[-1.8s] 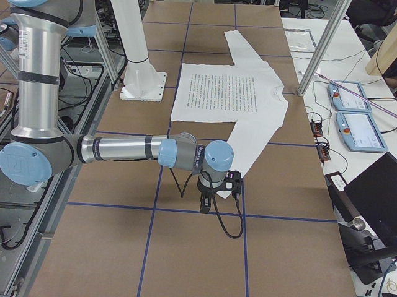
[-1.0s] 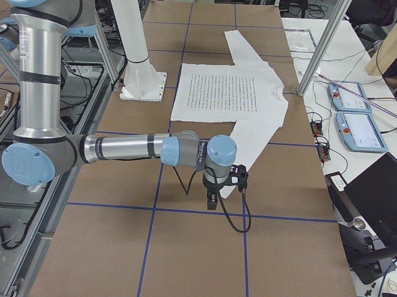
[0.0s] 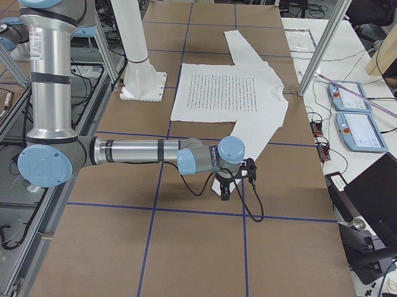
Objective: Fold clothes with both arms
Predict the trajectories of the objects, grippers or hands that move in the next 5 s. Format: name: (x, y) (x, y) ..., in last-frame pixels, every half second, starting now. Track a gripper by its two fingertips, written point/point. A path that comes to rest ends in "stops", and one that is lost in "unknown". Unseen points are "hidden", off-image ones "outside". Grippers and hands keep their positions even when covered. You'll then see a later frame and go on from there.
white long-sleeve printed shirt: (236, 100) (236, 100) (236, 100) (236, 100) (236, 100) (236, 100) (236, 99) (236, 97) (234, 93) (233, 90) (231, 88)
robot's right gripper: (222, 175)/(224, 196) (217, 183)/(220, 201) (223, 181)/(225, 199) (224, 183)/(227, 200) (224, 186)/(225, 199) (225, 189)/(225, 192) (229, 179)/(229, 179) (241, 147)/(241, 147) (253, 101)/(253, 102) (257, 64)/(257, 64) (251, 54)/(251, 55)

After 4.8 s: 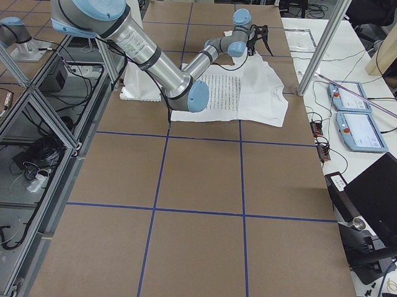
robot's left gripper: outside outside outside outside outside outside outside outside outside/(233, 5) (236, 13)/(234, 19) (237, 19)/(236, 25)
robot's right gripper: (254, 53)/(254, 54) (248, 59)/(248, 59) (244, 56)/(244, 56) (241, 56)/(241, 56) (240, 57)/(240, 57) (246, 56)/(246, 57) (249, 59)/(249, 60) (247, 52)/(248, 62) (248, 59)/(247, 69) (253, 79)/(254, 90) (259, 109)/(263, 123)

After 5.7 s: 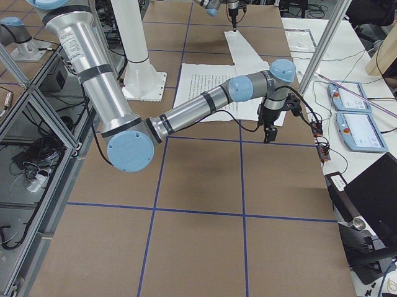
robot's left gripper: (234, 27)/(234, 32) (232, 28)/(233, 34) (231, 29)/(232, 34) (231, 30)/(232, 34) (232, 32)/(232, 33) (235, 32)/(235, 32) (239, 34)/(239, 35) (241, 51)/(241, 51) (249, 52)/(249, 52) (239, 63)/(240, 63) (239, 81)/(240, 81)
robot's right gripper: (260, 126)/(266, 142) (256, 128)/(261, 145) (255, 128)/(261, 144) (255, 127)/(260, 144) (256, 127)/(261, 144) (255, 129)/(260, 146) (252, 134)/(256, 150) (248, 140)/(251, 157) (246, 143)/(249, 160) stops

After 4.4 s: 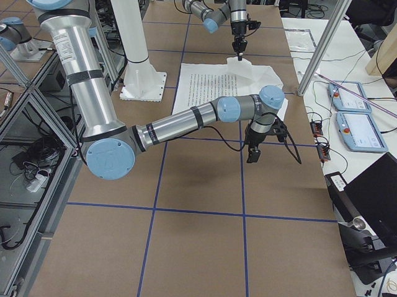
robot's left gripper: (240, 61)/(240, 61) (240, 79)/(240, 79) (231, 94)/(231, 94) (226, 98)/(227, 99) (225, 95)/(229, 97) (226, 87)/(230, 90) (218, 66)/(220, 71) (210, 50)/(209, 56) (206, 47)/(205, 53) stops
robot's right gripper: (246, 145)/(249, 162) (246, 145)/(249, 162) (246, 148)/(249, 165) (247, 150)/(250, 168) (247, 145)/(250, 162) (239, 129)/(240, 145) (214, 120)/(212, 133) (191, 112)/(188, 124) (180, 112)/(177, 123) (179, 114)/(176, 123) (177, 115)/(175, 122)

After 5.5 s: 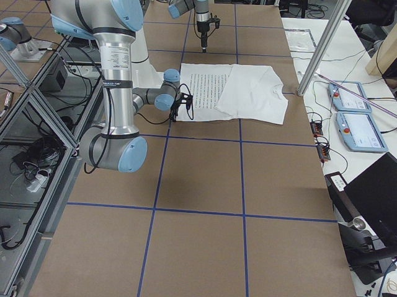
robot's left gripper: (206, 48)/(205, 53) (206, 48)/(205, 53) (202, 51)/(202, 56) (186, 58)/(187, 63) (182, 59)/(184, 65) (183, 60)/(185, 67) (184, 61)/(186, 67) stops
robot's right gripper: (176, 116)/(175, 121) (176, 117)/(176, 117) (177, 113)/(177, 114) (179, 109)/(179, 109) stops

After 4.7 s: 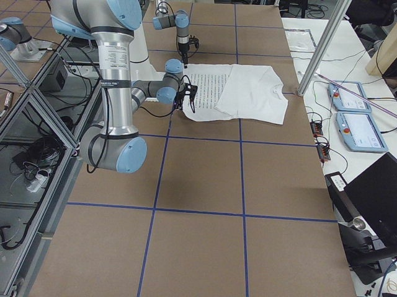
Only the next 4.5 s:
white long-sleeve printed shirt: (232, 93) (232, 93) (232, 93) (231, 92) (230, 91) (229, 90) (224, 90) (218, 90) (218, 90) (223, 90)
robot's left gripper: (185, 64)/(186, 68) (185, 64)/(186, 68) (185, 66)/(185, 68) (185, 67)/(185, 67) (185, 64)/(185, 65) (183, 59)/(183, 59) (173, 53)/(173, 53) (163, 49)/(163, 50) (179, 45)/(179, 45) (199, 41)/(199, 41)
robot's right gripper: (181, 109)/(181, 109) (181, 109)/(181, 109) (181, 109)/(181, 109) (181, 108)/(181, 109) (181, 107)/(181, 107) (174, 104)/(174, 105) (164, 101)/(163, 101) (159, 95)/(159, 96) (176, 94)/(176, 95) (197, 96)/(197, 96)

